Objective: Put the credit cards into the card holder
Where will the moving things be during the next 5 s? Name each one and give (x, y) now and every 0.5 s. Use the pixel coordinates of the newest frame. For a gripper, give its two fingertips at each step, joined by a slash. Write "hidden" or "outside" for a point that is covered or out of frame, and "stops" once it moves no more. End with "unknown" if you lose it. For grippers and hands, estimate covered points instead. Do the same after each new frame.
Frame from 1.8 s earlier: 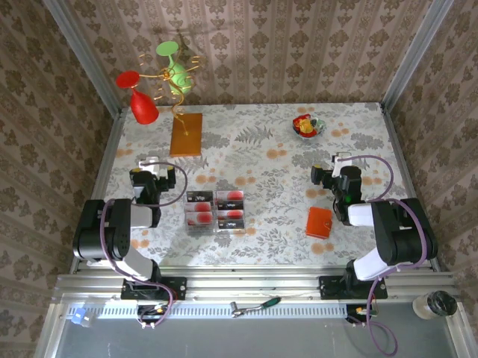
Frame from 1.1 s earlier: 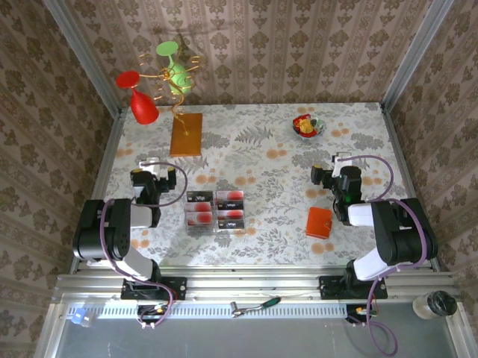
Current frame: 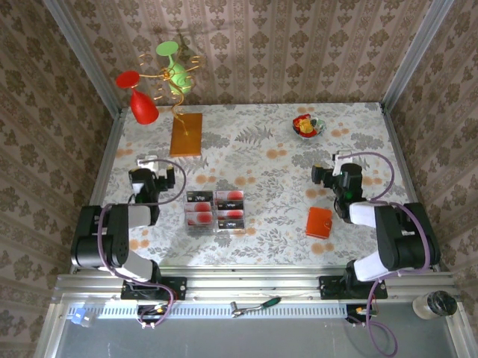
clear acrylic rack with credit cards: (215, 212) (215, 212) (215, 212) (215, 212) (216, 209) (218, 206) (223, 200) (240, 183) (255, 173) (260, 171) (260, 171)
robot's left gripper: (140, 169)/(167, 168) (123, 148)/(150, 139) (154, 197)/(175, 185) (172, 207)/(193, 197) (179, 201)/(201, 192) (182, 199)/(203, 191) (192, 194)/(215, 187) (212, 174)/(235, 170) (230, 157)/(252, 153) (228, 152)/(250, 147) (200, 148)/(222, 141)
robot's right gripper: (319, 165)/(344, 165) (331, 132)/(354, 144) (253, 207)/(276, 199) (245, 234)/(266, 221) (246, 232)/(268, 219) (247, 229)/(269, 217) (254, 218)/(277, 208) (271, 200)/(295, 196) (278, 195)/(302, 193) (284, 195)/(309, 194) (303, 205)/(327, 211)

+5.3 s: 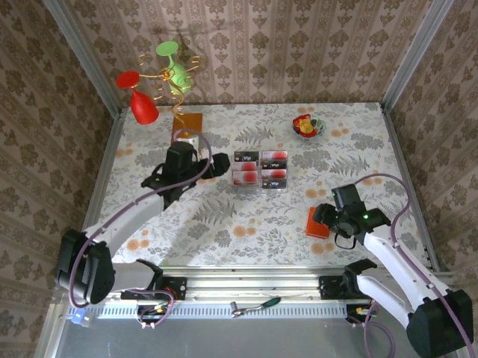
orange card holder wallet: (319, 222) (319, 222) (319, 222) (316, 221) (300, 213) (262, 197) (243, 188) (240, 187) stops
robot's left gripper: (203, 163)/(226, 159) (219, 177)/(242, 177) (221, 180)/(245, 180) (222, 180)/(246, 181) (216, 187)/(239, 183) (225, 185)/(244, 179) (232, 181)/(249, 172) (233, 177)/(244, 168) (232, 178)/(239, 172) (233, 176)/(234, 174) (233, 177)/(234, 177)
robot's right gripper: (318, 215)/(334, 224) (321, 228)/(332, 235) (321, 230)/(328, 236) (324, 232)/(324, 233) (307, 220)/(307, 220) (266, 201)/(267, 201) (247, 192)/(247, 193) (247, 195)/(247, 195) (248, 194)/(249, 194) (250, 197)/(251, 197) (260, 188)/(269, 192)

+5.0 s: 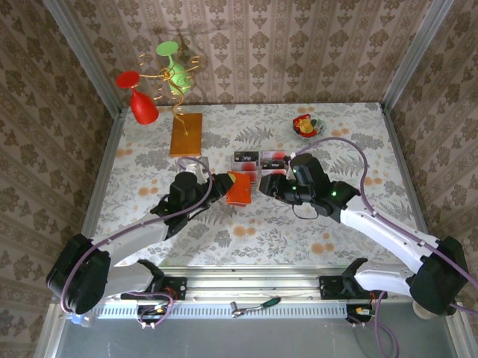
orange card holder wallet: (239, 189) (239, 189) (239, 188) (241, 185) (245, 174) (247, 169) (249, 166) (252, 156) (254, 154) (257, 152) (259, 149)
robot's left gripper: (233, 177)/(234, 177) (233, 177)/(234, 177) (234, 180)/(235, 179) (235, 175)/(236, 174) (240, 162)/(240, 161) (240, 159)/(241, 158) (242, 156)/(242, 155) (244, 147)/(244, 146) (247, 144)/(247, 143) (251, 142)/(251, 142) (252, 141)/(252, 140)
robot's right gripper: (260, 186)/(270, 190) (242, 189)/(254, 189) (250, 192)/(251, 192) (273, 197)/(284, 199) (252, 175)/(264, 180) (260, 172)/(265, 176) (261, 169)/(265, 173) (263, 157)/(265, 163) (265, 157)/(265, 160) (268, 159)/(268, 163) (272, 155)/(272, 161)

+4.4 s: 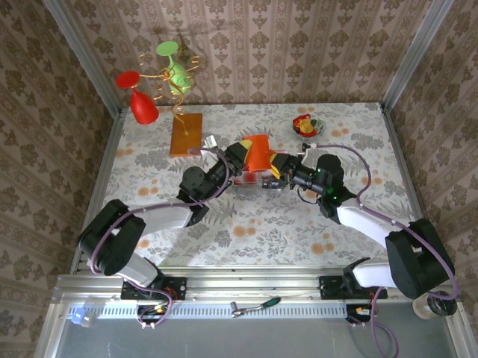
orange card holder wallet: (256, 153) (259, 150) (261, 147) (264, 144) (264, 160) (270, 184) (271, 190) (273, 196) (273, 202) (273, 207) (273, 212)
robot's left gripper: (250, 143)/(250, 142) (252, 142)/(252, 141) (254, 135)/(253, 134) (255, 135)/(255, 135) (250, 157)/(251, 150) (236, 175)/(239, 166) (250, 164)/(269, 163) (250, 180)/(272, 188) (243, 191)/(258, 197) (244, 202)/(256, 207) (250, 205)/(260, 210)
robot's right gripper: (267, 159)/(267, 163) (271, 156)/(271, 162) (272, 155)/(271, 161) (269, 153)/(269, 156) (271, 166)/(271, 167) (277, 191)/(277, 191) (278, 198)/(278, 198) (279, 199)/(279, 199) (279, 204)/(280, 204) (280, 215)/(281, 215) (282, 216)/(282, 216)

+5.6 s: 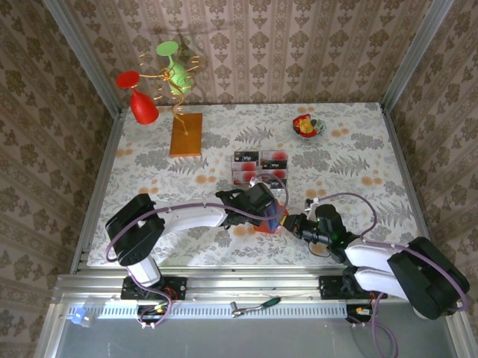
orange card holder wallet: (270, 216) (268, 222) (264, 222) (261, 218) (255, 216) (254, 216) (250, 217) (246, 218) (249, 217) stops
robot's left gripper: (253, 208)/(257, 210) (254, 209)/(258, 211) (256, 206)/(257, 207) (253, 202)/(253, 203) (251, 200)/(252, 201) (237, 195)/(248, 201) (228, 207)/(241, 211) (225, 208)/(236, 212) (226, 204)/(237, 208) stops
robot's right gripper: (281, 221)/(282, 221) (279, 226)/(279, 227) (276, 221)/(281, 225) (285, 215)/(287, 216) (259, 217)/(259, 218) (253, 218)/(253, 218) (253, 220)/(253, 220) (255, 209)/(257, 210) (260, 205)/(269, 206) (264, 208)/(277, 208) (273, 205)/(274, 205)

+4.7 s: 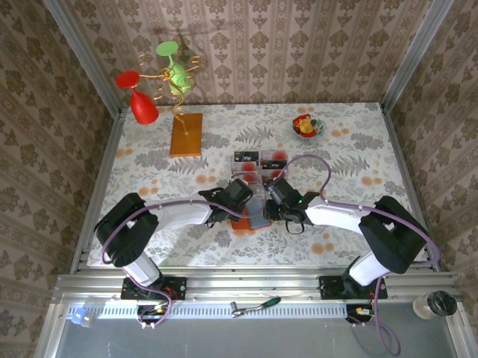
robot's left gripper: (227, 201)/(237, 206) (227, 201)/(238, 206) (226, 205)/(238, 211) (225, 206)/(237, 212) (226, 207)/(238, 212) (226, 207)/(237, 211) (220, 203)/(234, 206) (226, 210)/(240, 213) (228, 215)/(239, 217) (229, 212)/(241, 215) (235, 208)/(248, 212)
robot's right gripper: (267, 210)/(278, 209) (274, 205)/(274, 205) (285, 216)/(285, 216) (282, 215)/(285, 215) (265, 209)/(265, 209) (252, 217)/(253, 218) (250, 218)/(251, 218) (250, 218)/(250, 218) (257, 209)/(258, 209) (267, 212)/(268, 212) (266, 213)/(266, 214)

